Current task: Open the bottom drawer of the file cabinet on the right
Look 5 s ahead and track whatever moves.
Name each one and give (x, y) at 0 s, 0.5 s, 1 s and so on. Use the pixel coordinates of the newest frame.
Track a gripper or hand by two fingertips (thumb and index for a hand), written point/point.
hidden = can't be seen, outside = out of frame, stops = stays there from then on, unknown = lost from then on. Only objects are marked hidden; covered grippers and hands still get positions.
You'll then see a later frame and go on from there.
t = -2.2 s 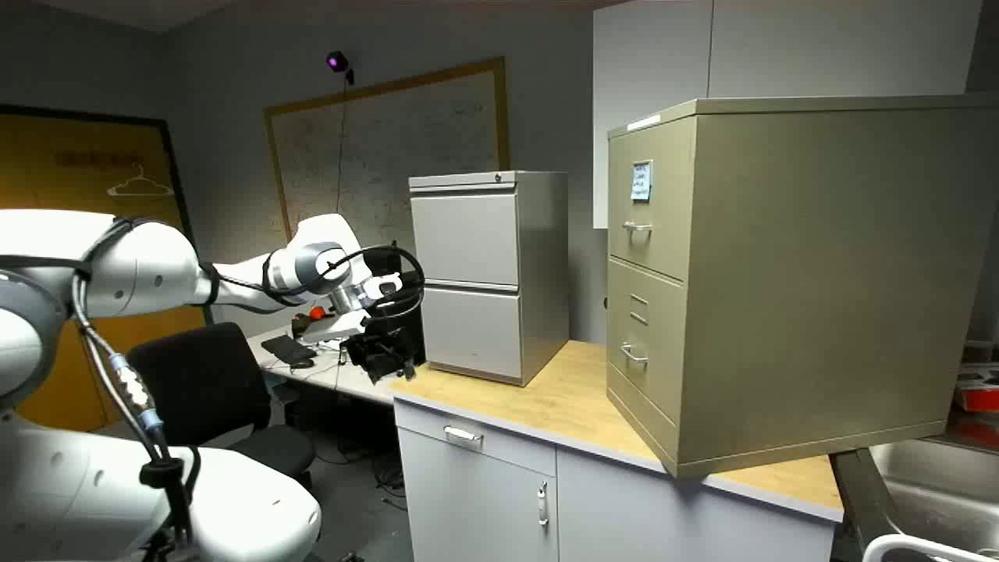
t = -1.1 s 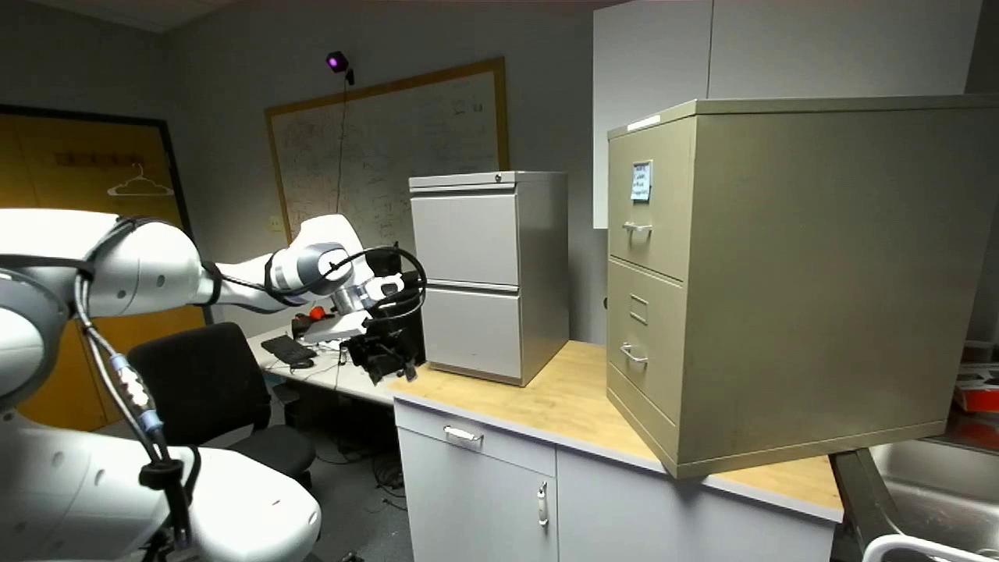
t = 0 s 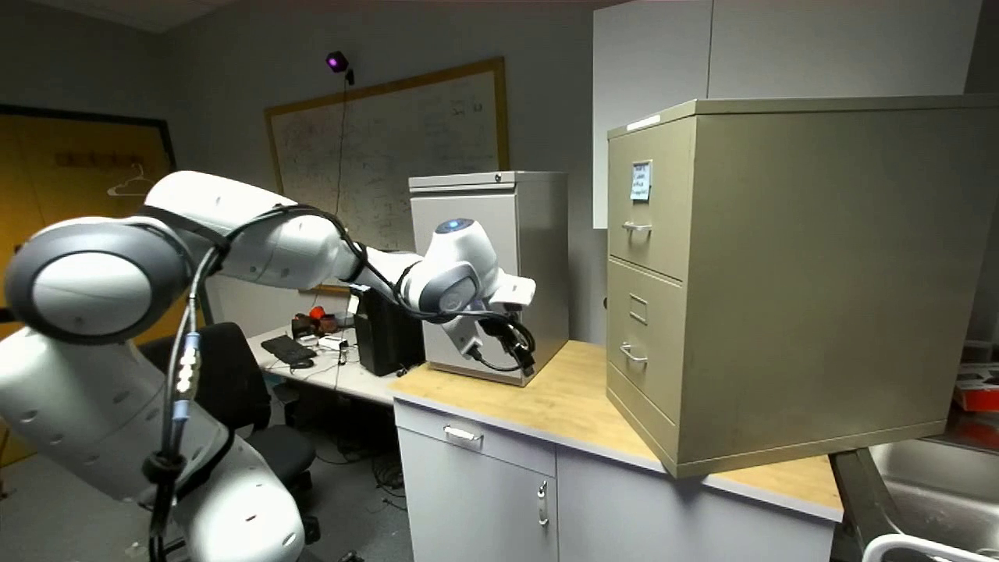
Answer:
human hand: outside outside outside outside outside outside outside outside (2, 505)/(4, 514) (4, 518)/(9, 528) (6, 529)/(16, 542)
gripper: (529, 373)/(510, 351) (571, 378)/(559, 349) (577, 378)/(565, 349) (572, 407)/(569, 375) (601, 390)/(603, 357) (628, 370)/(630, 336) (635, 363)/(636, 331) (628, 378)/(629, 347) (635, 379)/(634, 358) (636, 366)/(635, 359) (630, 363)/(629, 360)

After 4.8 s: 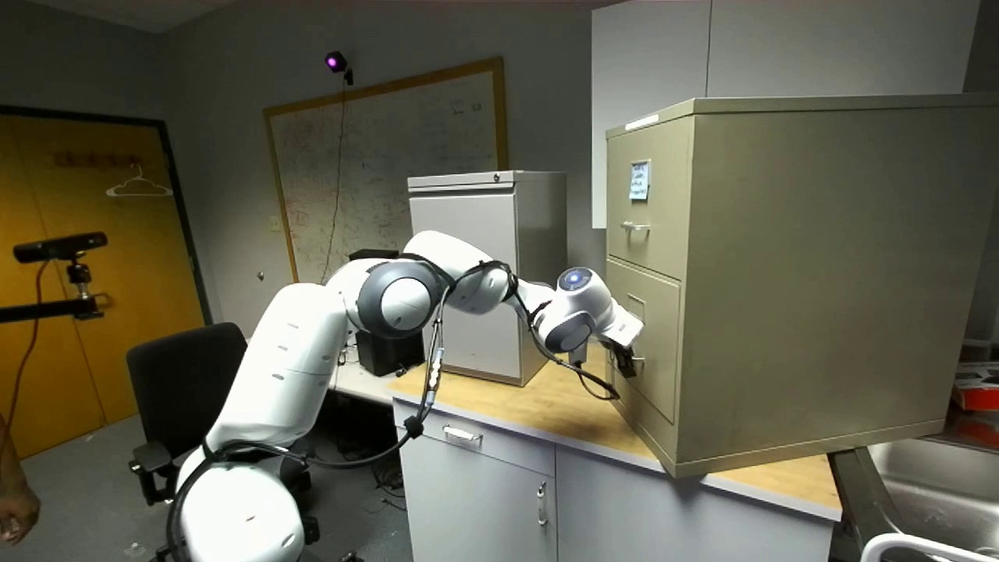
beige metal file drawer: (642, 342) (635, 344) (626, 346) (618, 348) (611, 350) (608, 350) (604, 351) (601, 351) (598, 353) (592, 356) (582, 359)
gripper: (634, 362)/(633, 359) (620, 365)/(619, 362) (600, 367)/(600, 364) (583, 370)/(582, 367) (568, 372)/(567, 369) (559, 373)/(559, 370) (551, 374)/(551, 371) (545, 375)/(545, 372) (537, 377)/(537, 372) (518, 392)/(520, 371) (474, 398)/(490, 373)

